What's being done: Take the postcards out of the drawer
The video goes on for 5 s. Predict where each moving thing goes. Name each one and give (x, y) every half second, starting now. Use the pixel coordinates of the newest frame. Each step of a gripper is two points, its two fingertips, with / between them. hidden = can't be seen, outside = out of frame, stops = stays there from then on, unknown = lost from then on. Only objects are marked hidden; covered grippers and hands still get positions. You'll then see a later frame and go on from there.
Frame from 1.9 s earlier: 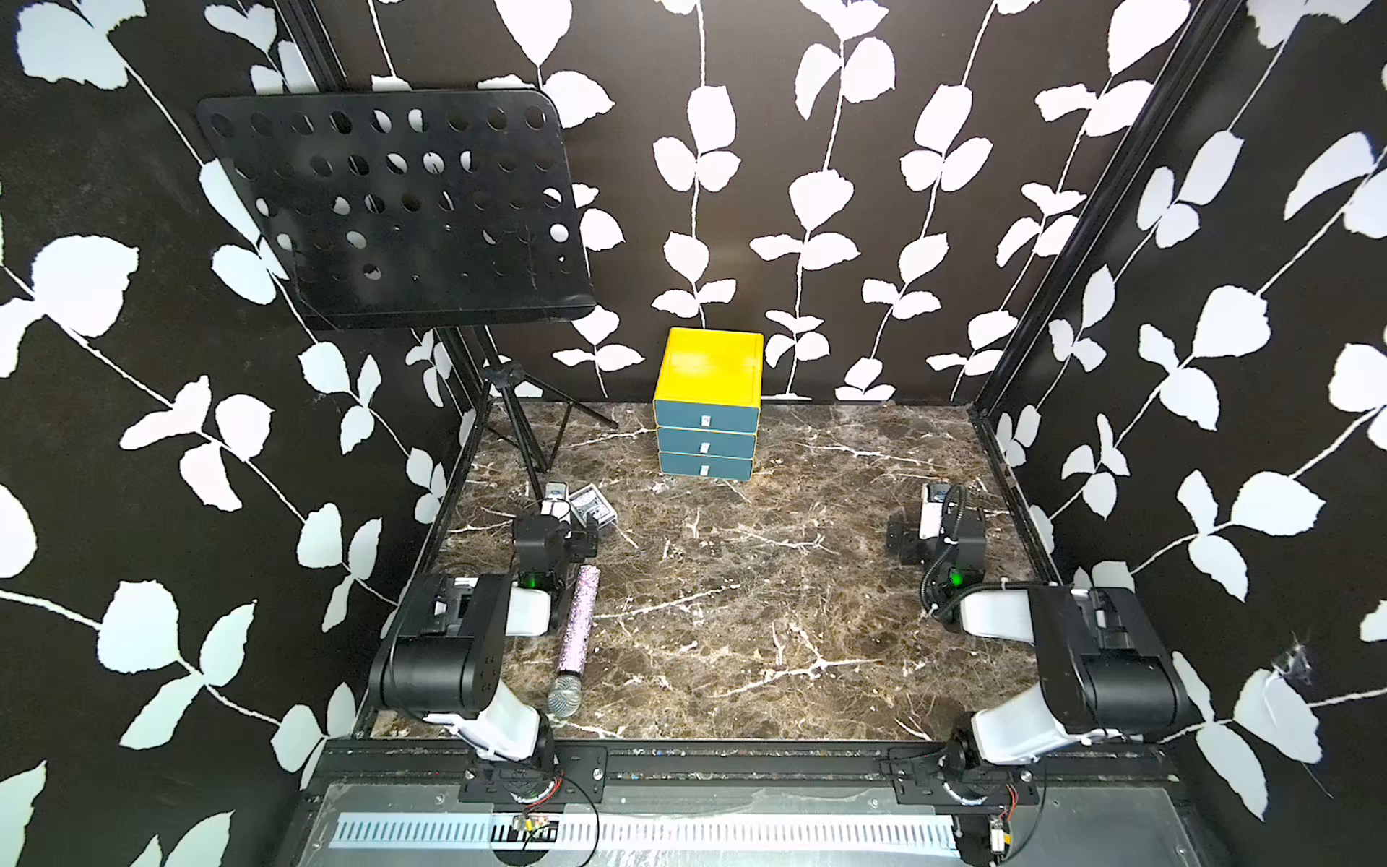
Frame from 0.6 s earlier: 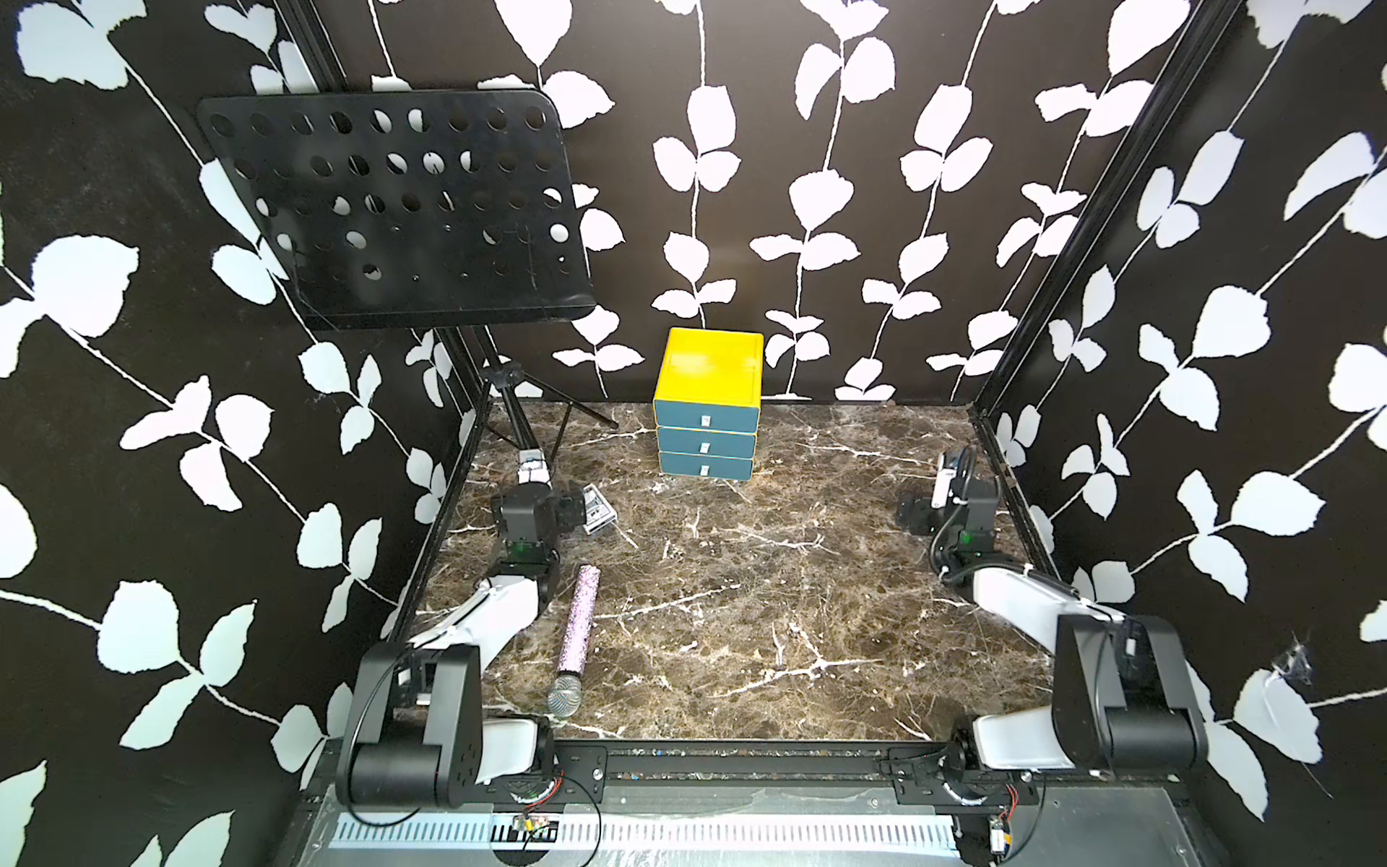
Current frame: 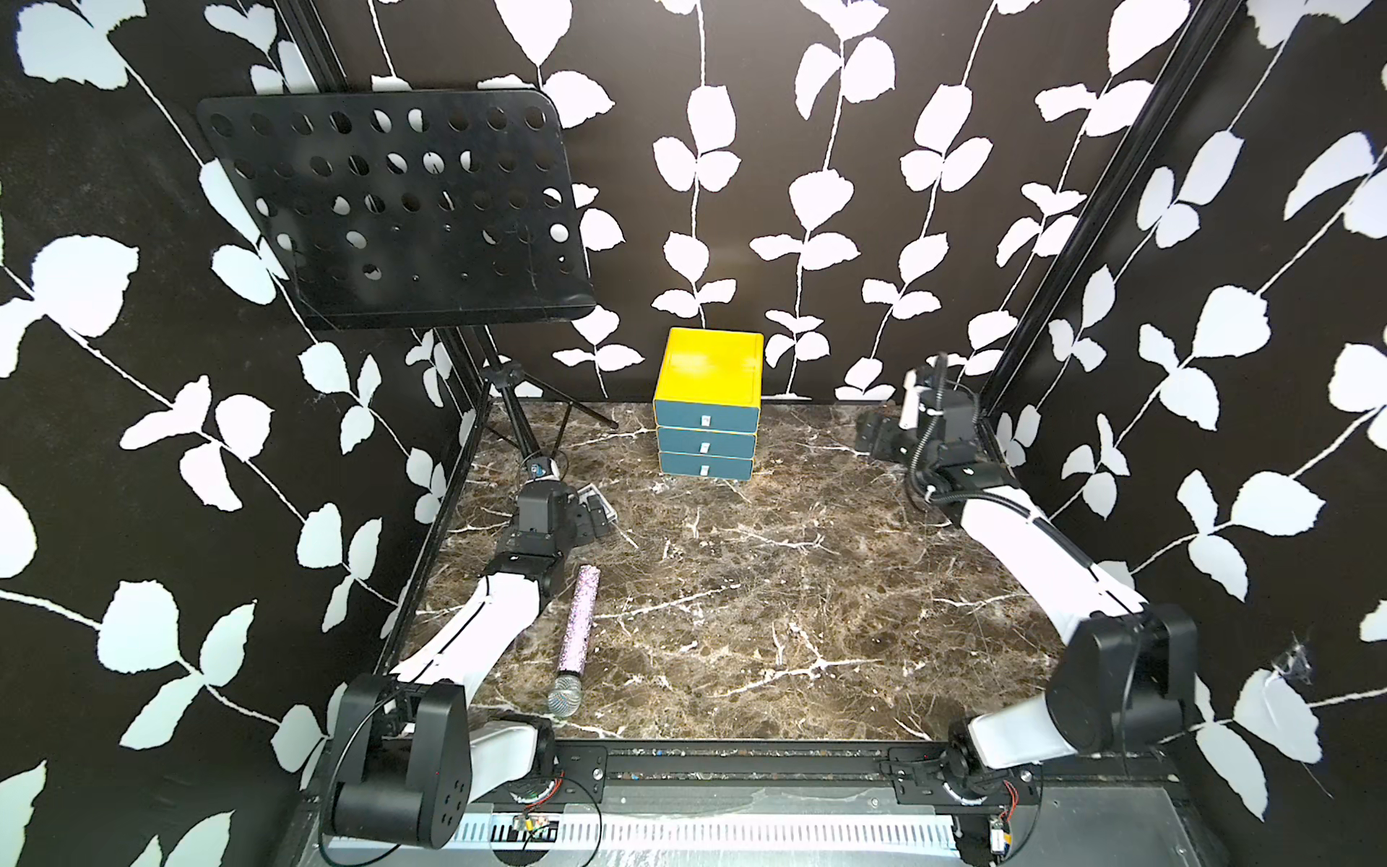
yellow drawer cabinet: (707, 403) (707, 403) (707, 403) (707, 403) (708, 403) (709, 410) (710, 422) (728, 451) (730, 496) (702, 496) (702, 496)
teal drawer: (707, 386) (707, 386) (707, 386) (707, 386) (708, 386) (710, 393) (712, 405) (730, 433) (735, 479) (707, 481) (707, 481)
left gripper: (609, 522)/(596, 496) (613, 518)/(594, 488) (613, 518)/(592, 488) (613, 517)/(592, 486) (620, 503)/(605, 474) (627, 484)/(615, 456) (631, 468)/(619, 440) (637, 453)/(624, 425) (644, 433)/(631, 405) (652, 453)/(648, 431) (652, 462)/(655, 442)
right gripper: (856, 444)/(860, 418) (759, 392)/(763, 366) (749, 397)/(754, 369) (747, 400)/(752, 372) (750, 396)/(755, 377) (754, 395)/(758, 383) (757, 399)/(762, 390) (778, 425)/(780, 416) (787, 460)/(789, 451) (750, 451)/(754, 442) (798, 494)/(806, 479)

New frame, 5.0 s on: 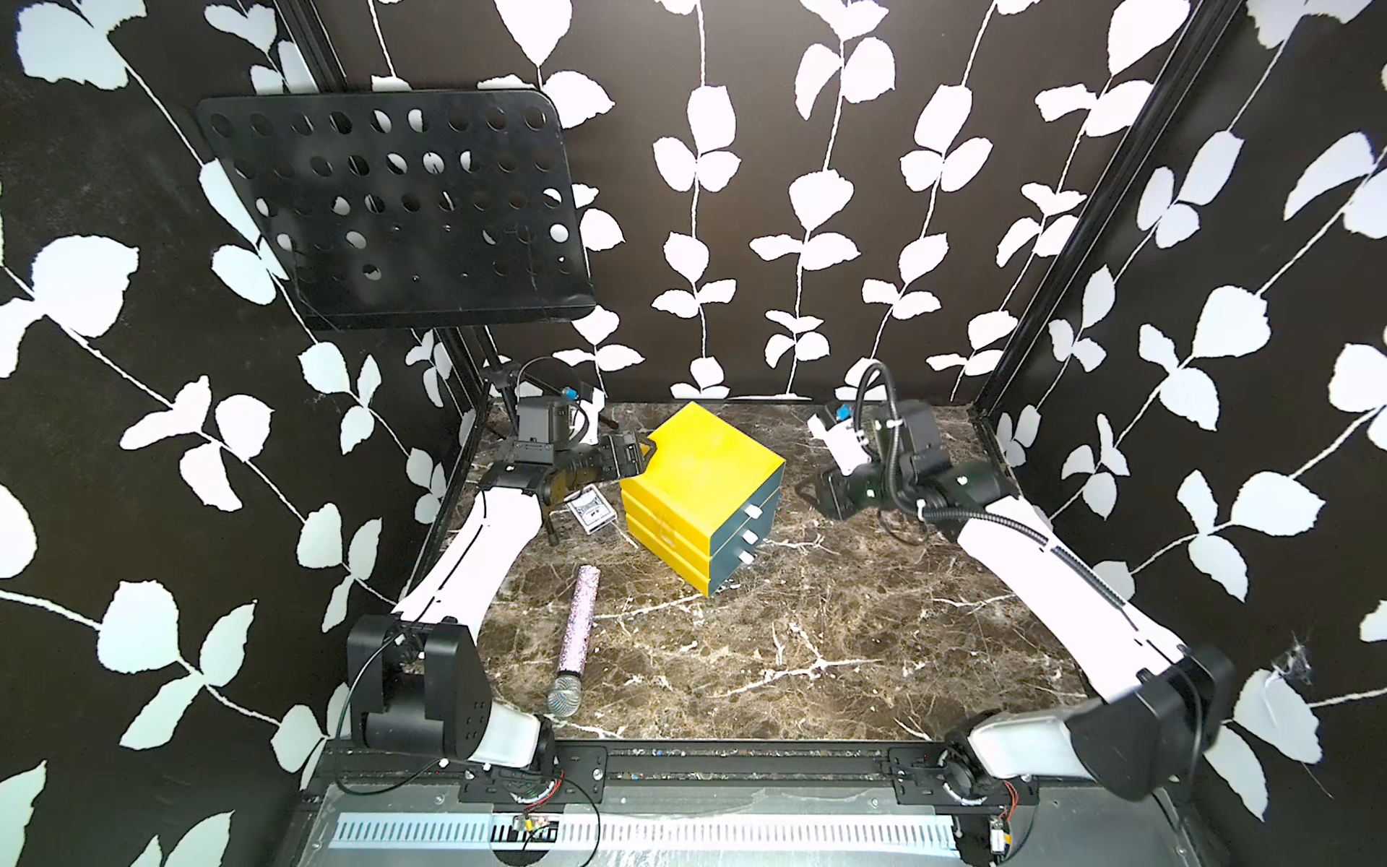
yellow drawer cabinet: (702, 496) (702, 496) (702, 496) (702, 496) (702, 496) (702, 496) (701, 496) (705, 489) (713, 469) (715, 458) (715, 457)
teal drawer: (707, 481) (707, 481) (729, 499) (751, 517) (774, 535) (774, 535) (774, 535) (775, 531) (773, 517) stops
red postcard: hidden hidden hidden hidden (756, 546) (756, 546) (756, 546) (755, 540) (750, 521) (747, 511) (745, 510)
left gripper: (652, 462)/(655, 442) (655, 466)/(657, 449) (649, 463)/(651, 444) (644, 460)/(645, 439) (639, 457)/(639, 433) (627, 470)/(626, 446) (651, 500)/(659, 476) (677, 497)/(686, 476) (693, 472)/(701, 453) (698, 461)/(705, 441) (699, 459)/(706, 439)
right gripper: (798, 494)/(806, 479) (752, 527)/(756, 518) (771, 543)/(775, 532) (790, 558)/(794, 547) (808, 574)/(813, 561) (807, 547)/(806, 529) (769, 520)/(770, 506) (750, 503)/(752, 489) (744, 491)/(745, 474) (736, 486)/(739, 467) (728, 486)/(734, 465)

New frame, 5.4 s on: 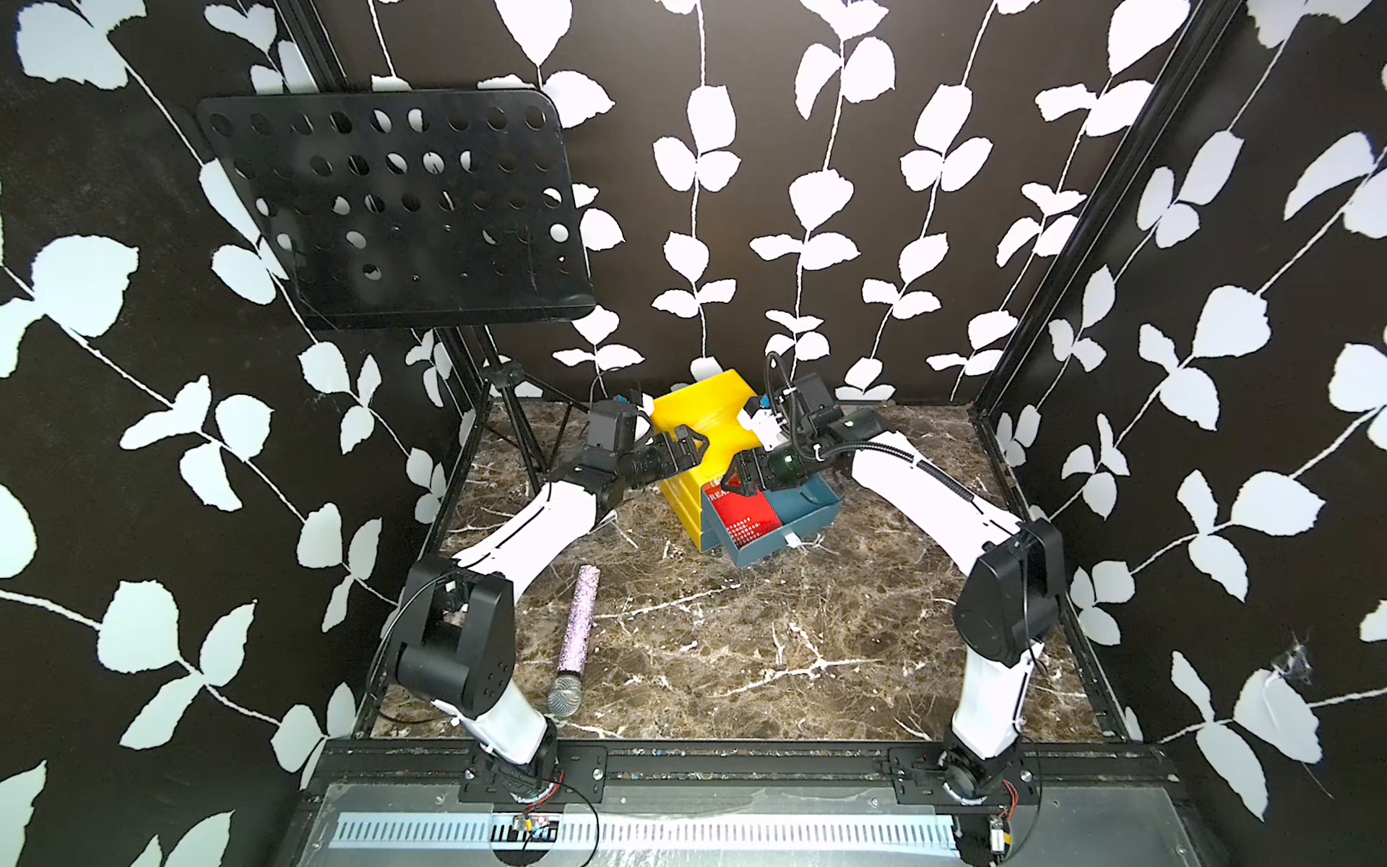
red postcard: (743, 509) (739, 508) (732, 511) (727, 512) (726, 510) (736, 509) (748, 509) (743, 517) (745, 504) (748, 479) (774, 445)
orange postcard: hidden hidden hidden hidden hidden hidden (754, 507) (751, 509) (755, 494) (759, 470) (783, 436)
right gripper: (722, 486)/(730, 464) (728, 482)/(738, 466) (734, 483)/(741, 472) (735, 486)/(740, 478) (738, 488)/(742, 481) (752, 489)/(755, 482) (767, 490)/(769, 483) (762, 498)/(765, 491) (766, 483)/(767, 476) (767, 460)/(769, 453) (797, 429)/(799, 422)

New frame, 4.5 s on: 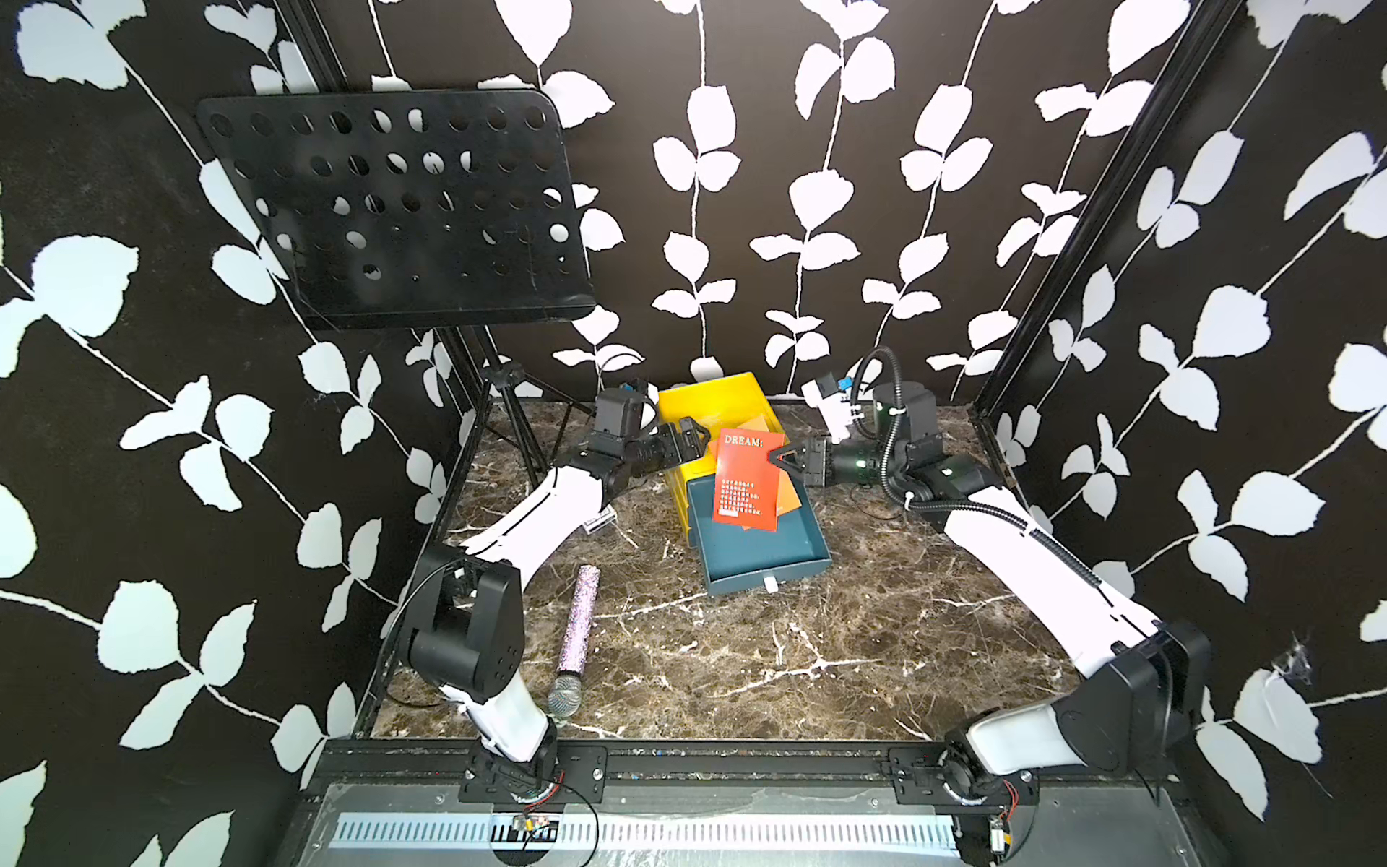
red postcard: (748, 479) (774, 445) (783, 422) (782, 411) (782, 405) (781, 407) (778, 414) (755, 413) (718, 401) (706, 394) (702, 397)
orange postcard: (759, 470) (783, 436) (792, 416) (791, 407) (790, 399) (788, 406) (786, 422) (789, 433) (800, 435) (835, 425) (865, 441)
left gripper: (702, 451)/(709, 431) (690, 440)/(706, 414) (712, 437)/(726, 418) (738, 433)/(748, 420) (750, 427)/(755, 417) (749, 426)/(752, 420) (740, 428)/(744, 421) (718, 426)/(722, 419) (688, 416)/(691, 410) (679, 410)/(681, 403) (676, 413)/(678, 406)
right gripper: (767, 460)/(769, 453) (797, 429)/(799, 422) (808, 408)/(811, 402) (807, 398)/(809, 391) (808, 392)/(810, 385) (807, 399)/(809, 393) (805, 414)/(807, 407) (808, 424)/(811, 418) (820, 427)/(822, 420) (856, 418)/(858, 412) (883, 431)/(885, 425)

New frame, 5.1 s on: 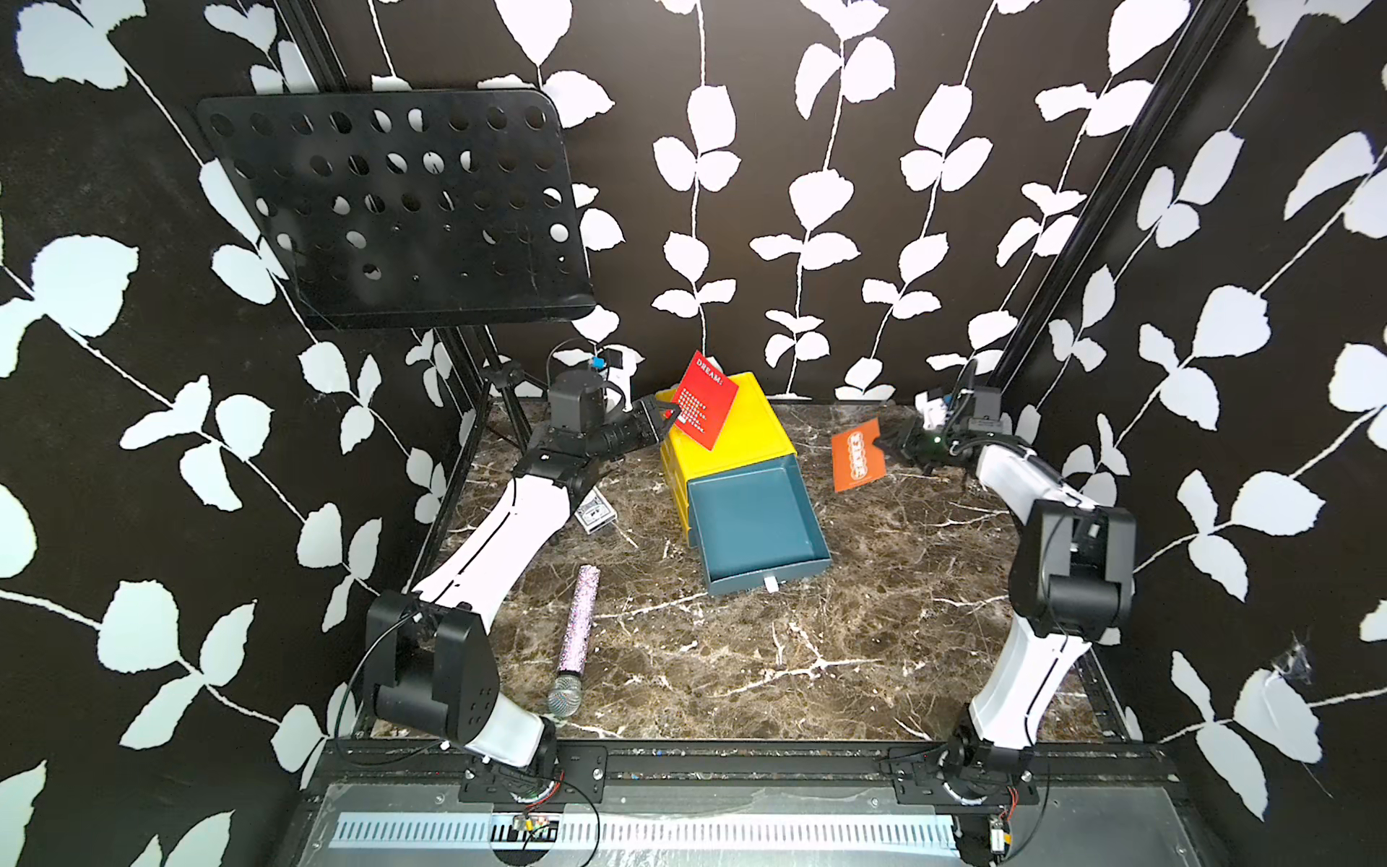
red postcard: (702, 399) (700, 399) (700, 394) (711, 394) (760, 387) (769, 377) (768, 373) (801, 383) (848, 398) (872, 435) (884, 464)
orange postcard: (858, 455) (834, 479) (834, 492) stops
left gripper: (676, 414)/(678, 407) (674, 412)/(676, 405) (674, 410)/(676, 403) (683, 412)/(685, 405) (733, 406)/(734, 400) (743, 398)/(743, 392) (740, 402)/(743, 388) (739, 419)/(745, 399) (721, 438)/(728, 411) (683, 460)/(683, 431) (661, 479)/(657, 444)
right gripper: (875, 444)/(878, 438) (850, 464)/(852, 457) (858, 477)/(860, 457) (897, 444)/(899, 427) (832, 408)/(827, 391) (795, 394)/(792, 382) (785, 391)/(785, 383) (817, 398)/(818, 391) (863, 407)/(865, 401) (886, 439)/(888, 432) (899, 462)/(902, 455)

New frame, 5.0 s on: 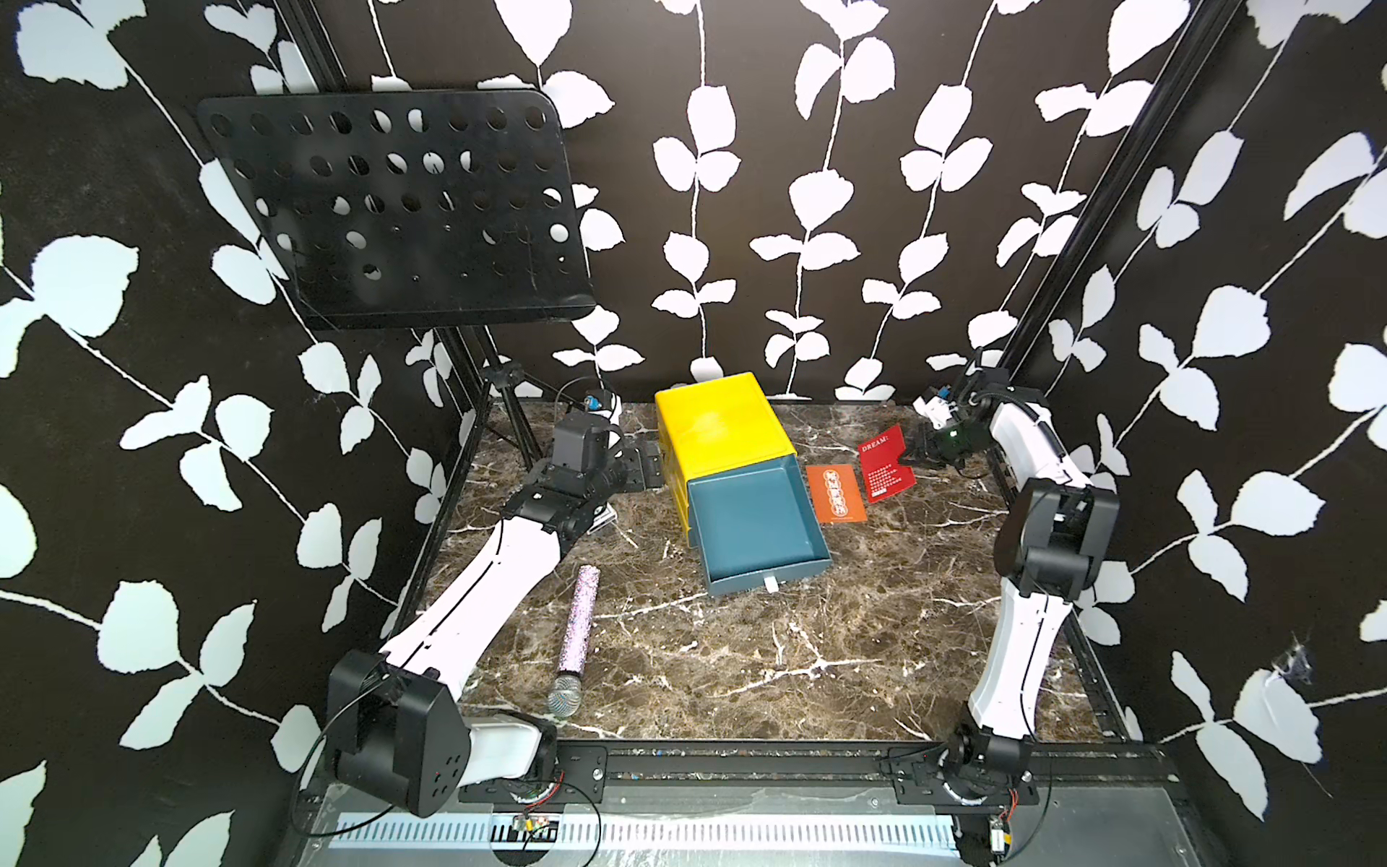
teal drawer: (759, 527) (759, 527) (759, 527) (759, 527) (759, 527) (759, 527) (759, 527) (759, 527) (757, 524) (749, 506) (732, 466)
red postcard: (884, 464) (895, 488) stops
left gripper: (661, 479)/(657, 444) (661, 481)/(657, 447) (661, 481)/(657, 447) (657, 488)/(653, 455) (657, 509)/(654, 475) stops
right gripper: (899, 462)/(902, 455) (910, 483)/(912, 477) (923, 483)/(925, 468) (920, 478)/(924, 457) (896, 522)/(894, 495) (853, 596)/(843, 569) (788, 618)/(778, 590) (772, 609)/(765, 585) (773, 602)/(766, 578) (768, 582)/(762, 558) (751, 540)/(747, 516)

